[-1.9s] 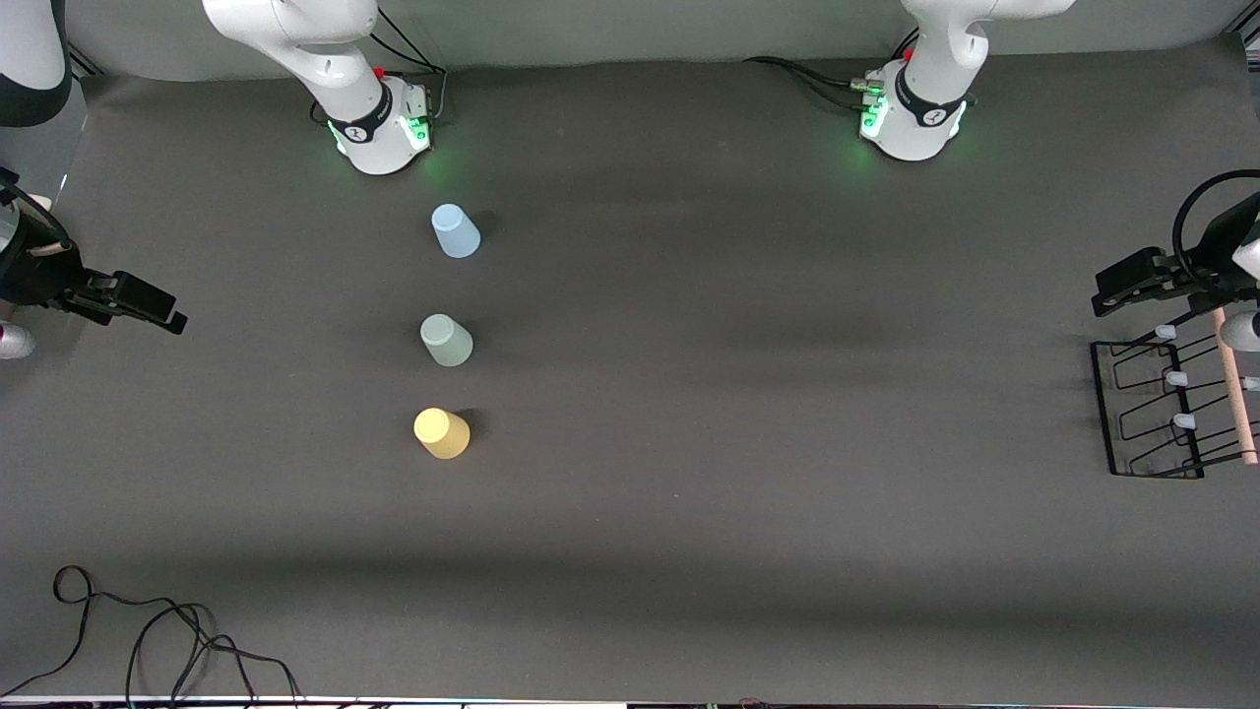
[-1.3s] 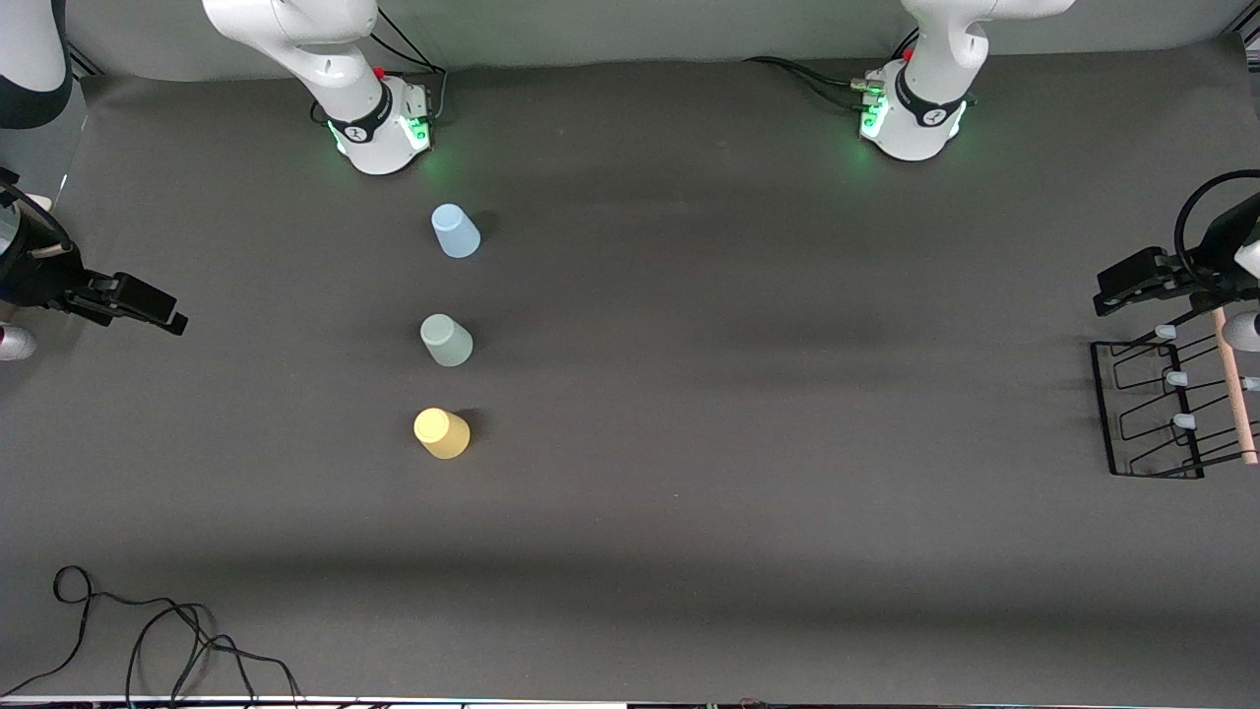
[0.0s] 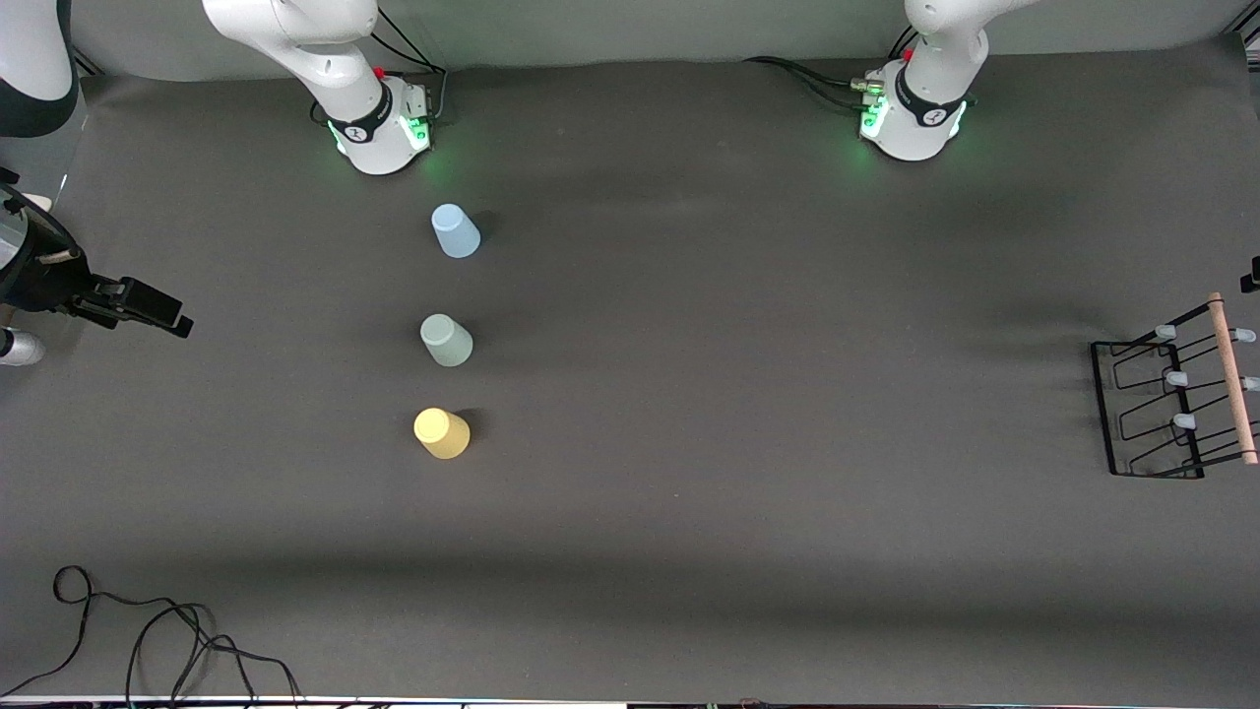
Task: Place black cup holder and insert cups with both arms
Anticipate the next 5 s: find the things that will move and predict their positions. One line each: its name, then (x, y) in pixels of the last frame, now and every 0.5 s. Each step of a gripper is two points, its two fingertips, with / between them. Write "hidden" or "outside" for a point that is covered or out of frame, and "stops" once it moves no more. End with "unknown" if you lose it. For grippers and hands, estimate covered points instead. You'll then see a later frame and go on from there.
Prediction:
black wire cup holder with wooden handle: (1177, 396) (1177, 396) (1177, 396) (1178, 397) (1179, 399) (1186, 401) (1216, 405) (1074, 411) (857, 383) (708, 366) (661, 375)
robot's left gripper: (1249, 287)/outside (1232, 326)/outside (1197, 344)/outside (1199, 356)/outside (1210, 366)/(1228, 368) (1234, 372)/(1246, 374) outside (1101, 380)/(1114, 380) (855, 343)/(868, 342) (692, 320)/(704, 320) (639, 338)/(649, 337)

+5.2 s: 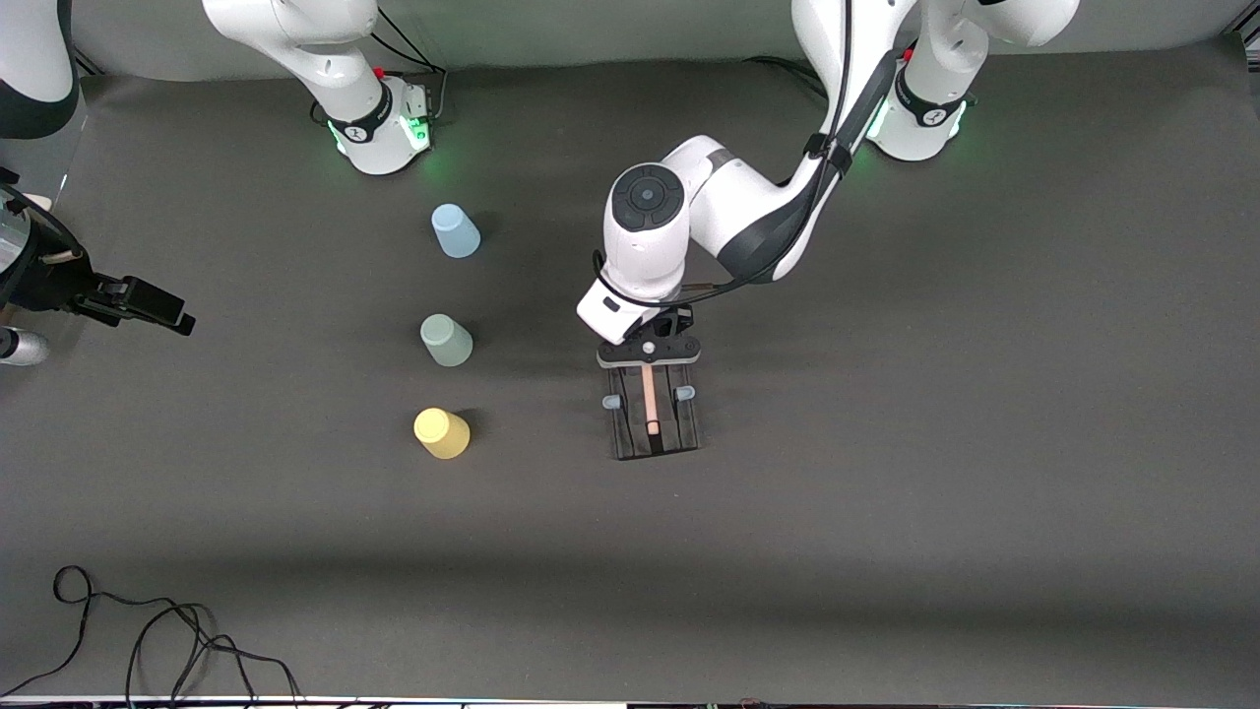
robot's left gripper: (636, 342)/(646, 342) (628, 343)/(638, 343) (612, 347)/(638, 347) (657, 330)/(726, 321) (877, 270)/(963, 274) (1021, 260)/(1109, 262) (1087, 276)/(1176, 275) (1076, 276)/(1163, 279) (1072, 277)/(1159, 278) (1059, 279)/(1146, 283) (1041, 309)/(1124, 313)
robot's right gripper: (123, 319)/(189, 328) (124, 318)/(190, 327) (143, 318)/(207, 327) (250, 332)/(309, 342) (332, 336)/(385, 347) (380, 349)/(428, 357) (410, 357)/(454, 366) (410, 339)/(456, 348) (409, 336)/(455, 346) (412, 334)/(457, 345) (430, 338)/(464, 345)

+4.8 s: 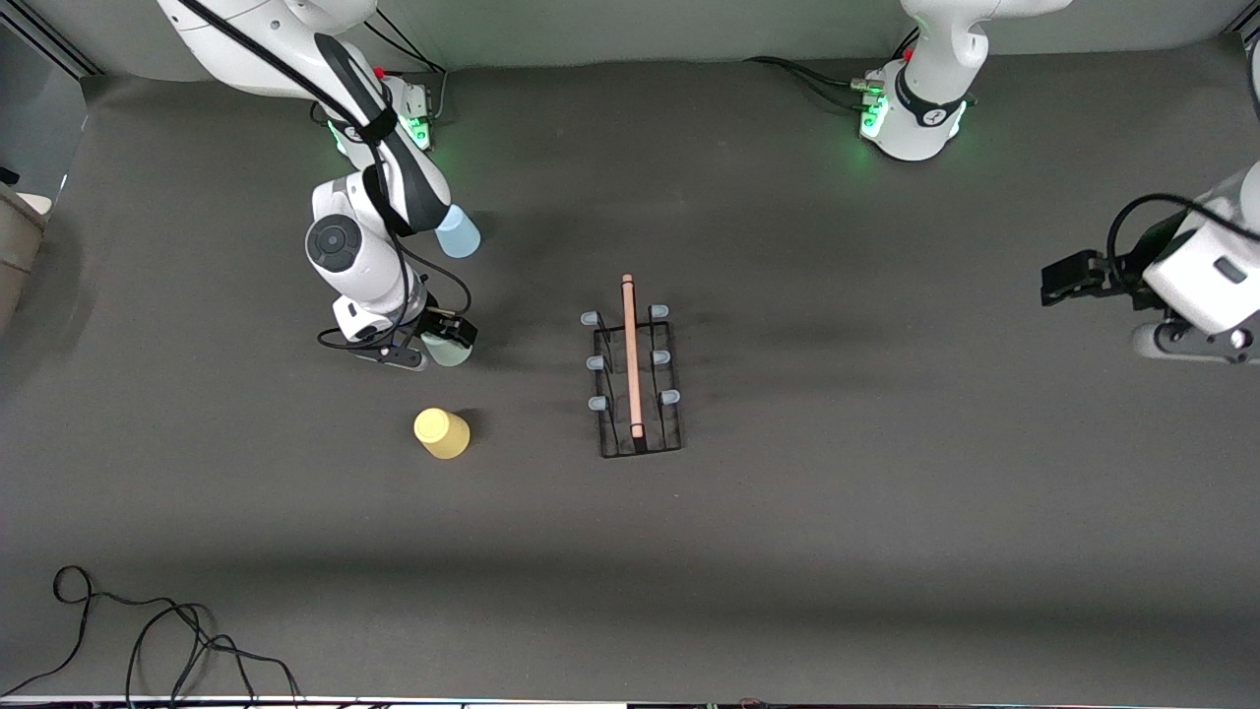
pale green cup: (447, 341) (451, 346) (457, 324) (482, 314) (534, 322) (586, 330) (596, 329) stops
robot's left gripper: (1047, 298)/(1132, 302) (1042, 312)/(1126, 316) (1043, 313)/(1126, 317) (1035, 312)/(1118, 317) (1018, 310)/(1101, 316) (1025, 313)/(1108, 317) (1034, 315)/(1118, 318) stops
robot's right gripper: (421, 333)/(466, 343) (431, 343)/(463, 350) (411, 319)/(447, 329) (484, 293)/(520, 307) (558, 306)/(592, 321) (567, 317)/(603, 334) (540, 333)/(588, 357) (414, 401)/(466, 417) (390, 430)/(438, 442) (413, 431)/(458, 444) (427, 432)/(459, 440)

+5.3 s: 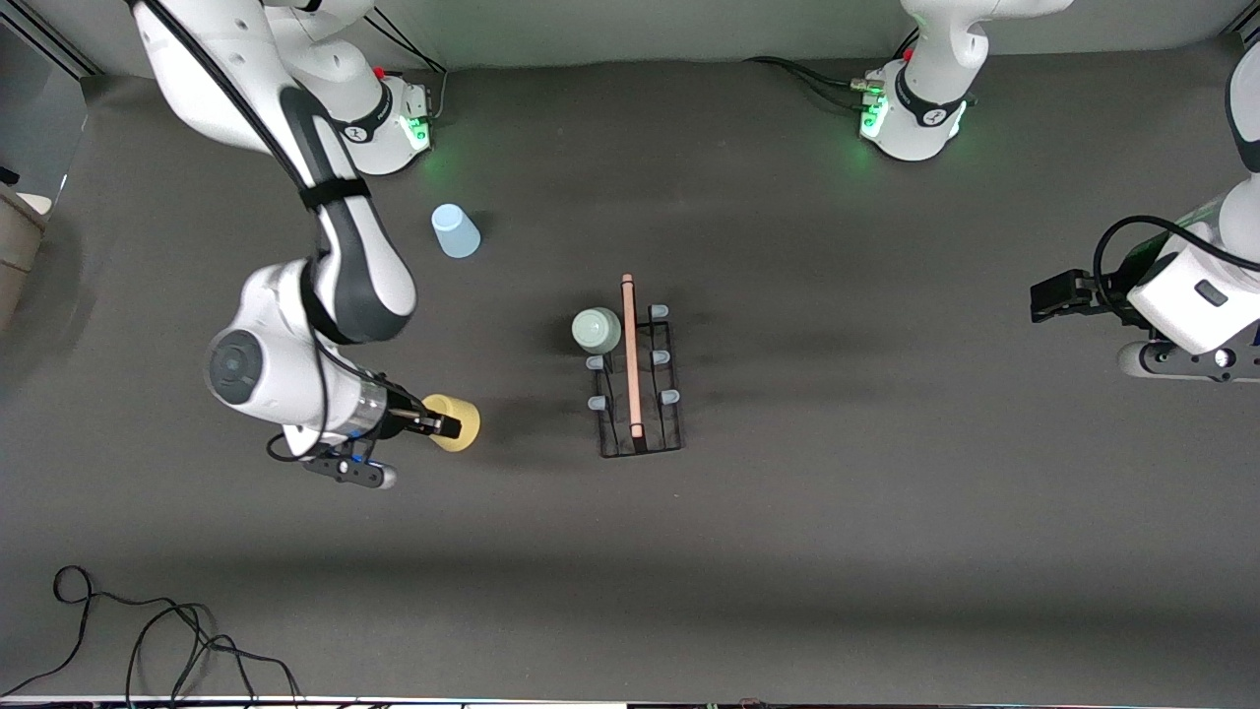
yellow cup: (451, 421) (514, 405) (578, 401) (595, 407) stops
robot's right gripper: (422, 423)/(455, 431) (486, 400)/(519, 417) (554, 399)/(586, 418) (561, 402)/(593, 420) (555, 404)/(601, 431) (436, 393)/(492, 414) (231, 341)/(290, 358) (127, 324)/(197, 335) (125, 338)/(196, 345) (88, 330)/(160, 337) (104, 323)/(174, 326)

